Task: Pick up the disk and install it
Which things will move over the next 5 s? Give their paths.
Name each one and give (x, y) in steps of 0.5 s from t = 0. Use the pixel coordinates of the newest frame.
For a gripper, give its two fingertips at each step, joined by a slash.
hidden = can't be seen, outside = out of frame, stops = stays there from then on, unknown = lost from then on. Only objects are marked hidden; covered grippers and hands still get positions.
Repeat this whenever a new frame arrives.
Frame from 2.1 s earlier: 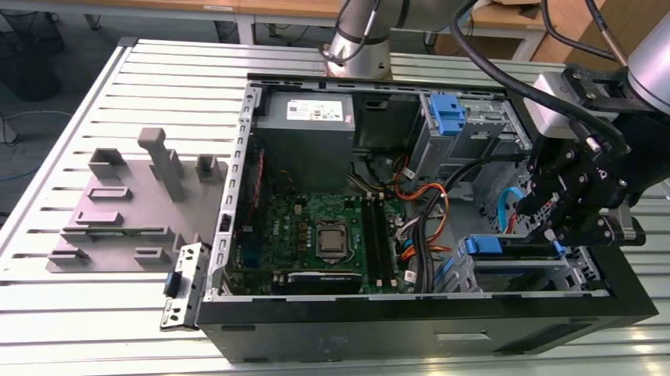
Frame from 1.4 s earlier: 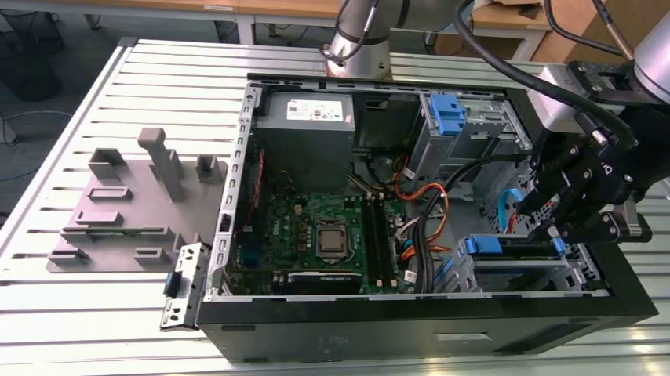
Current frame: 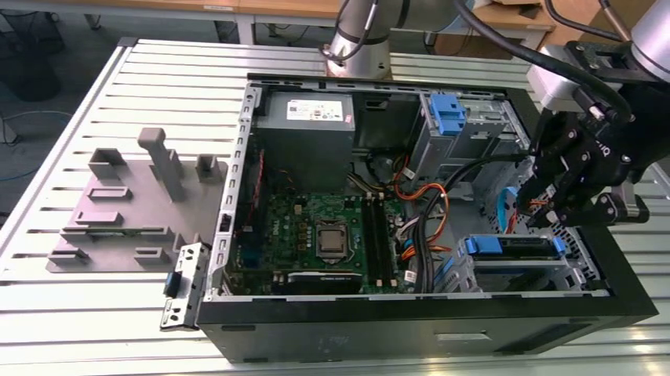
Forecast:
gripper: (530, 197)/(540, 223) (532, 195)/(542, 221) (532, 193)/(543, 219) (530, 194)/(541, 219) (528, 198)/(540, 223) (530, 201)/(541, 226) (530, 204)/(541, 228) (529, 205)/(541, 229) (529, 205)/(541, 229) (529, 206)/(540, 229) (532, 213)/(536, 221)

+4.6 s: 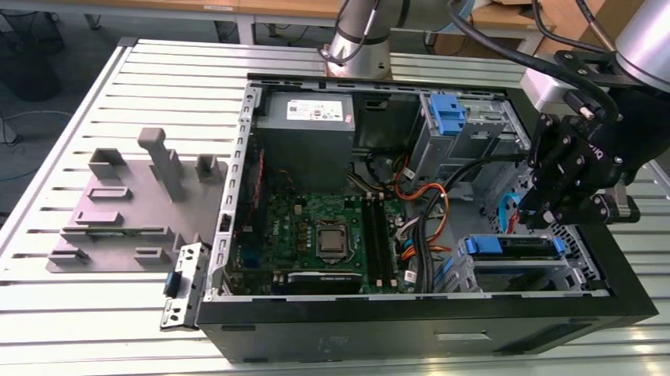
gripper: (530, 206)/(540, 228) (533, 215)/(535, 220) (533, 215)/(535, 220) (533, 216)/(535, 220) (535, 221)/(537, 226) (535, 226)/(537, 230) (533, 227)/(536, 232) stops

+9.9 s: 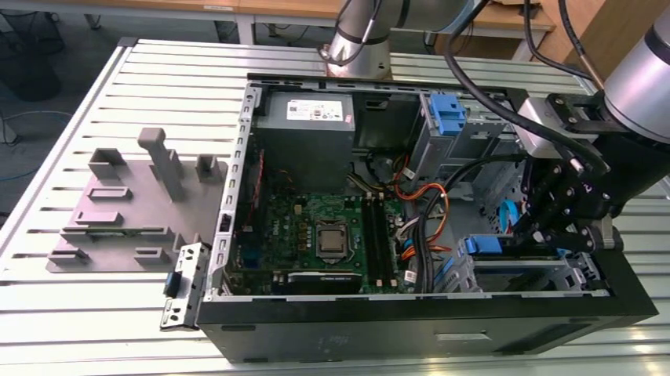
gripper: (525, 233)/(528, 241) (524, 232)/(529, 242) (527, 229)/(531, 240) (532, 224)/(537, 235) (534, 221)/(539, 232) (534, 221)/(540, 232) (534, 220)/(539, 230) (536, 217)/(541, 228) (537, 215)/(542, 226) (536, 212)/(541, 223) (537, 208)/(542, 219)

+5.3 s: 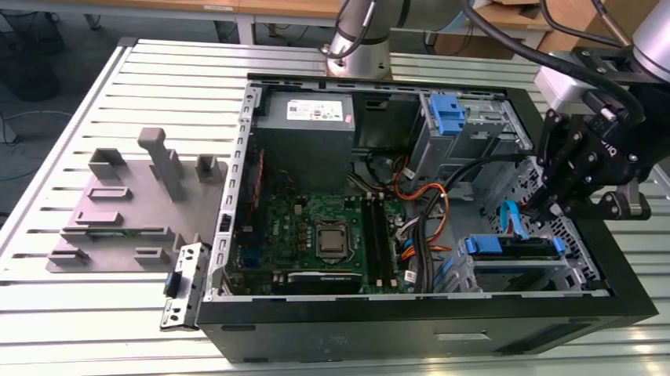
gripper: (539, 207)/(544, 218) (543, 205)/(548, 215) (548, 202)/(553, 212) (553, 200)/(559, 210) (557, 199)/(563, 209) (559, 199)/(564, 209) (559, 199)/(564, 209) (558, 197)/(566, 212) (557, 194)/(567, 213) stops

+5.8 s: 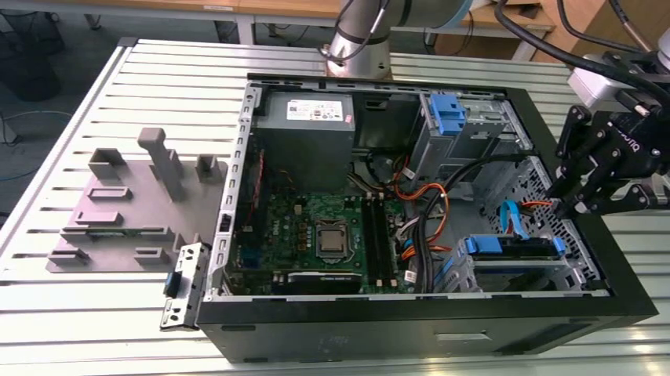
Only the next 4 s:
gripper: (558, 197)/(568, 216) (558, 197)/(568, 216) (561, 204)/(564, 210) (560, 204)/(564, 210) (556, 203)/(560, 210) (545, 203)/(548, 210) (541, 208)/(545, 215) (545, 219)/(549, 226) (548, 227)/(551, 234)

